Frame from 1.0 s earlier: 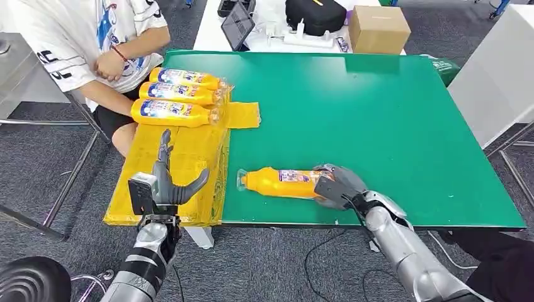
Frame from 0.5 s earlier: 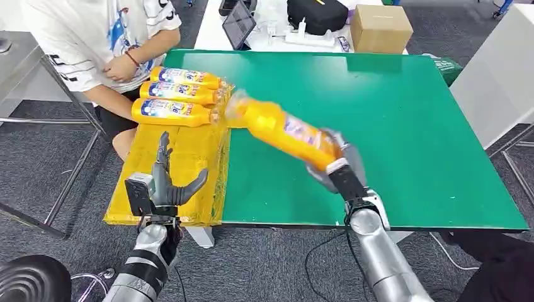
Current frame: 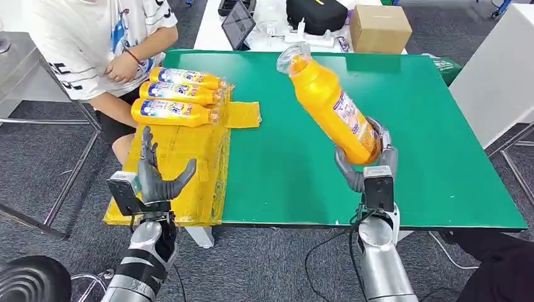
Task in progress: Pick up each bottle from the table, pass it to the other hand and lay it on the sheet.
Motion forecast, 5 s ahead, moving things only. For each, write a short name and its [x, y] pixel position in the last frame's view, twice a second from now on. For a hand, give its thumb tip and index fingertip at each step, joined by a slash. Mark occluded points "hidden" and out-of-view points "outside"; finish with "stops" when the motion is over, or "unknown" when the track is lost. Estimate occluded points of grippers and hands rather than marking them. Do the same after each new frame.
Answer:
orange juice bottle: [334, 108] [279, 142] [224, 174] [219, 181] [220, 182] [215, 177] [186, 149] [164, 147] [170, 173] [173, 175] [177, 175]
left robot hand: [194, 160]/[148, 127] [219, 183]/[224, 151] [236, 194]/[227, 142] [242, 197]/[225, 145] [243, 197]/[224, 154] [239, 191]/[213, 160] [209, 162]/[167, 148] [173, 157]/[163, 130] [185, 179]/[180, 154] [194, 187]/[189, 154] [206, 194]/[200, 151]
right robot hand: [338, 149]/[370, 119] [299, 179]/[324, 144] [248, 212]/[264, 174] [235, 219]/[252, 183] [233, 222]/[253, 177] [236, 219]/[255, 170] [277, 195]/[279, 150] [361, 172]/[376, 119] [391, 170]/[404, 116] [380, 169]/[388, 117] [367, 169]/[372, 119]
human hand with red bracelet on the left: [108, 67]/[111, 78] [98, 69]/[103, 81] [103, 67]/[108, 78] [169, 28]/[176, 33] [179, 38]/[188, 41] [187, 46]/[198, 48] [188, 46]/[199, 47] [196, 45]/[206, 43] [222, 44]/[233, 32] [227, 46]/[240, 35] [229, 48]/[242, 38]
human hand on the right: outside outside outside outside outside outside outside [526, 264]/[511, 266] [524, 264]/[509, 265] [529, 265]/[518, 265] [531, 264]/[523, 263]

